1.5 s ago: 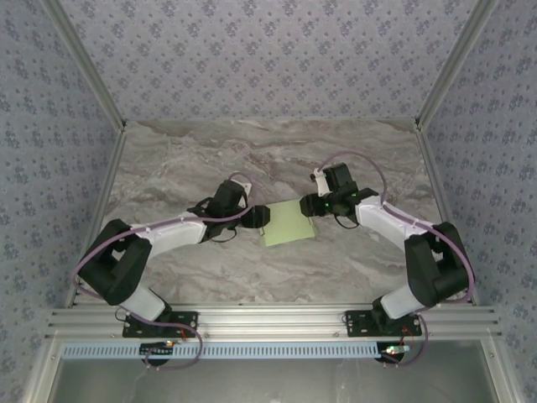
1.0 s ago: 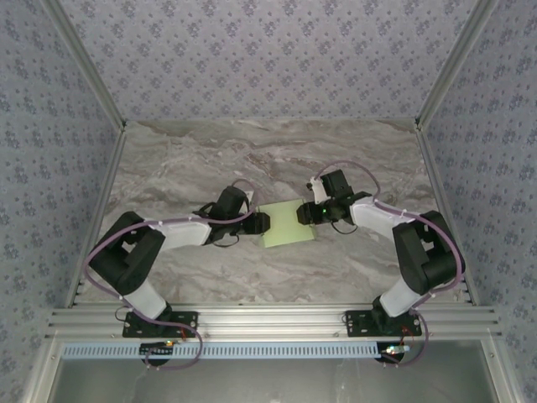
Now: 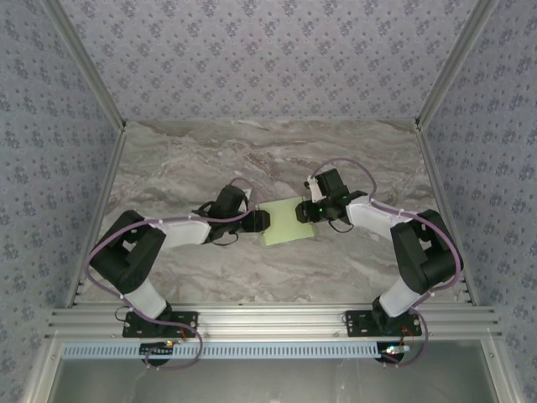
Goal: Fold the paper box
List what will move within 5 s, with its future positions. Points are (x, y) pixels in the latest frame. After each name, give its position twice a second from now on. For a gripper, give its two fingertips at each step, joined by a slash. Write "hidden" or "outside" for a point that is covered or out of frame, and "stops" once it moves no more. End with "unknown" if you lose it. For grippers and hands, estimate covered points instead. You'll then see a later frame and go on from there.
robot's left gripper: (253, 221)/(268, 220) (252, 216)/(265, 215) (257, 217)/(264, 216) (259, 218)/(265, 217) (255, 216)/(266, 216) (249, 212)/(264, 212) (246, 202)/(263, 203) (259, 199)/(274, 200) (259, 203)/(271, 204) (258, 210)/(271, 210) (261, 205)/(271, 205)
robot's right gripper: (299, 214)/(312, 211) (301, 209)/(314, 208) (300, 208)/(309, 208) (301, 208)/(310, 207) (301, 203)/(312, 202) (299, 199)/(313, 196) (303, 237)/(320, 232) (291, 238)/(306, 238) (291, 232)/(303, 235) (298, 222)/(308, 226) (298, 224)/(305, 227)

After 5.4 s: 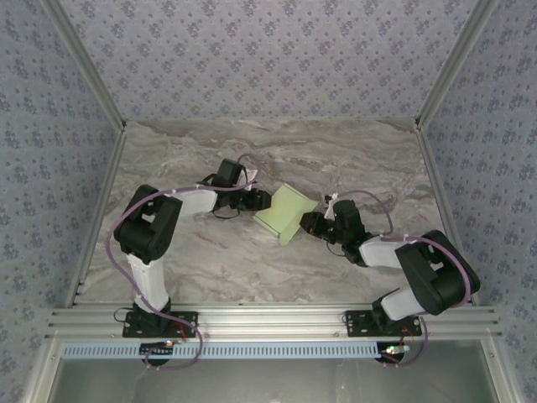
robot's left gripper: (264, 205)/(272, 204) (267, 204)/(273, 203) (269, 205)/(275, 204) (268, 207)/(274, 207) (268, 208)/(272, 208) (267, 209)/(269, 208) (267, 210)/(268, 209) (269, 210)/(271, 209) (271, 209)/(273, 208) stops
robot's right gripper: (300, 218)/(302, 220) (302, 215)/(302, 215) (303, 214)/(304, 214) (305, 221)/(306, 221) (306, 216)/(308, 218) (304, 214)/(307, 216) (303, 210)/(303, 210) (302, 207)/(303, 207) (302, 204)/(302, 205) (300, 200)/(301, 201) (295, 199)/(297, 200)

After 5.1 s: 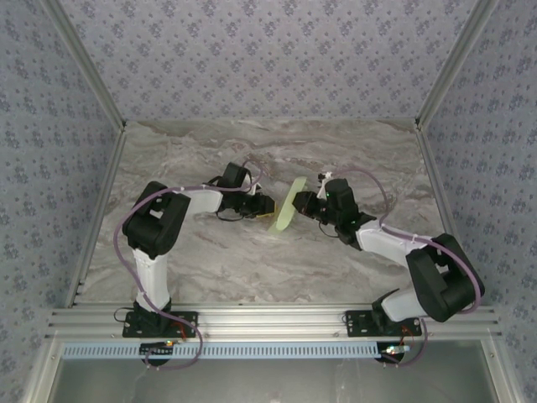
light green paper box: (287, 206) (285, 205) (285, 204) (285, 204) (285, 203) (284, 201) (279, 196) (272, 202) (275, 213) (276, 221) (276, 222)
robot's left gripper: (270, 213)/(276, 211) (247, 206)/(261, 207) (264, 212)/(282, 225) (270, 211)/(288, 224) (274, 212)/(286, 220) (271, 209)/(280, 214) (263, 201)/(271, 208) (251, 204)/(257, 212) (255, 216)/(258, 225) stops
robot's right gripper: (294, 199)/(295, 199) (288, 196)/(290, 197) (288, 195)/(290, 196) (288, 195)/(290, 196) (288, 195)/(290, 196) (292, 193)/(299, 196) (305, 187)/(317, 186) (314, 185)/(327, 177) (306, 200)/(313, 187) (300, 211)/(305, 198) (301, 213)/(306, 202)

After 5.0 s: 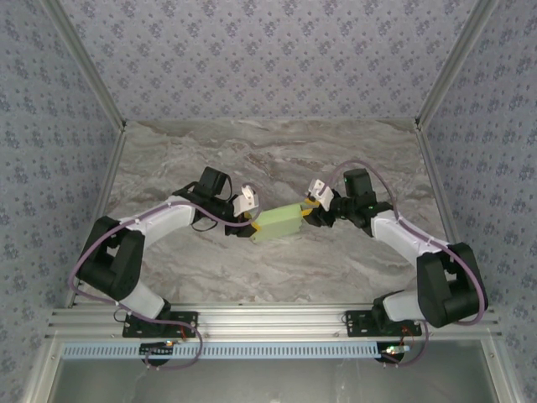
robot's right gripper: (301, 213)/(306, 202) (301, 210)/(305, 202) (304, 206)/(308, 199) stops

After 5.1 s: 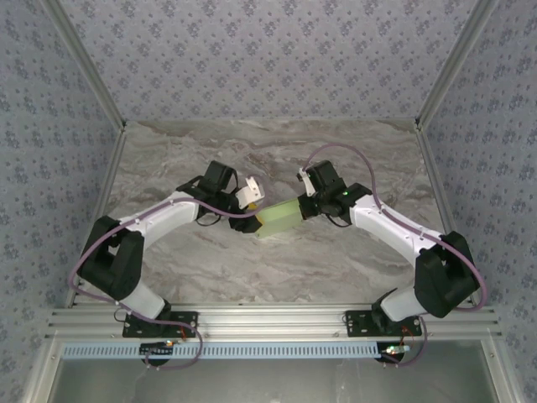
robot's left gripper: (257, 208)/(263, 224) (247, 203)/(257, 215) (249, 213)/(256, 219) (250, 216)/(255, 221) (249, 214)/(254, 218) (251, 215)/(253, 217) (250, 208)/(250, 208) stops

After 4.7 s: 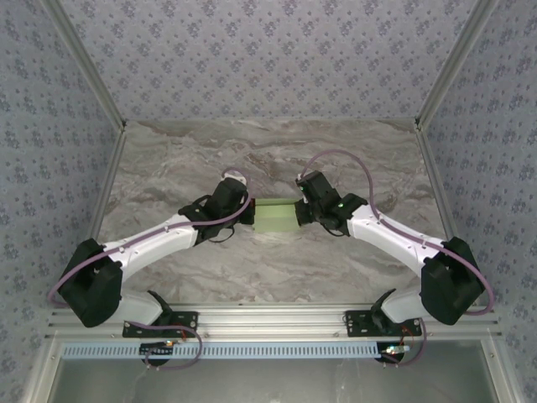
robot's left gripper: (252, 206)/(252, 206) (252, 207)/(252, 207) (253, 212)/(253, 212) (254, 213)/(254, 213) (248, 217)/(252, 218) (246, 220)/(258, 223) (239, 214)/(256, 217) (241, 217)/(255, 216) (245, 219)/(258, 218) stops
robot's right gripper: (303, 207)/(304, 207) (303, 207)/(304, 207) (305, 210)/(305, 210) (305, 212)/(306, 212) (303, 214)/(304, 214) (303, 215)/(304, 214) (303, 214)/(304, 214) (303, 214)/(304, 214) (304, 215)/(307, 214) (299, 214)/(308, 210) (302, 204)/(315, 201)

